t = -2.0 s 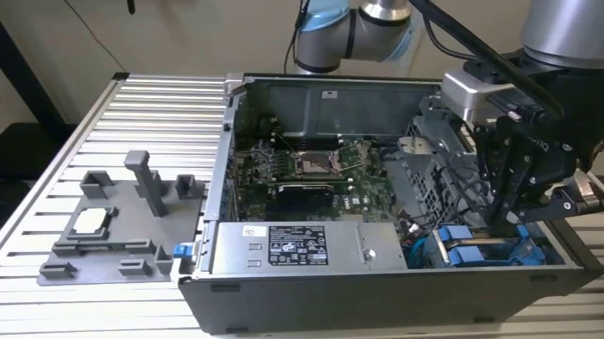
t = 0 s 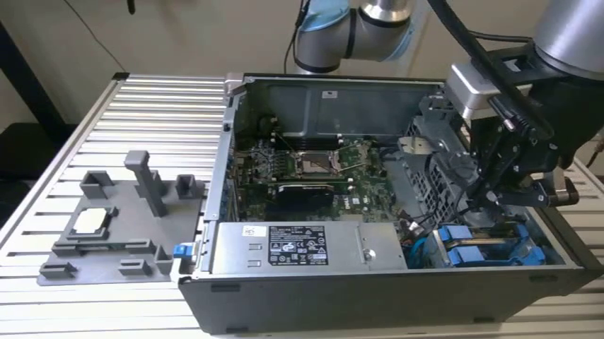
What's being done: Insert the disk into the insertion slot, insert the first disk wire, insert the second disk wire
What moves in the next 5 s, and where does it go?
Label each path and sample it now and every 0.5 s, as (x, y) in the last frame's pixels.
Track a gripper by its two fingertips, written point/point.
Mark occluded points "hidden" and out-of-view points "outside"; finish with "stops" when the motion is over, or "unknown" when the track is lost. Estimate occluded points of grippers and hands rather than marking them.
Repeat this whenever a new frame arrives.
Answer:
gripper: (477, 199)/(480, 203) (479, 199)/(482, 204) (484, 199)/(486, 204) (490, 199)/(492, 204) (490, 200)/(493, 205) (490, 201)/(492, 206) (491, 206)/(494, 211) (493, 211)/(496, 216) (492, 216)/(495, 220) (490, 218)/(492, 223) (487, 216)/(490, 221)

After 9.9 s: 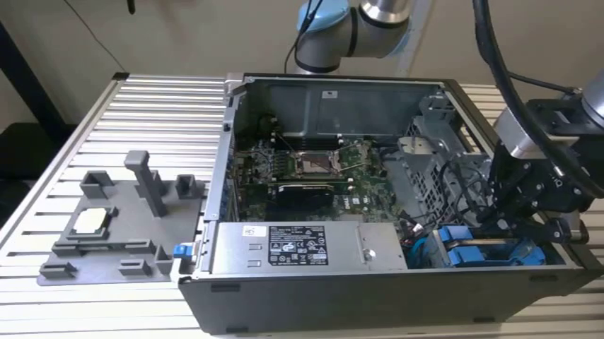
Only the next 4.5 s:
gripper: (485, 223)/(488, 228) (485, 224)/(487, 229) (484, 225)/(486, 230) (483, 222)/(487, 233) (483, 221)/(488, 232) (484, 220)/(489, 230) (487, 216)/(492, 227) (493, 209)/(498, 220) (499, 201)/(504, 212) (504, 195)/(509, 206)

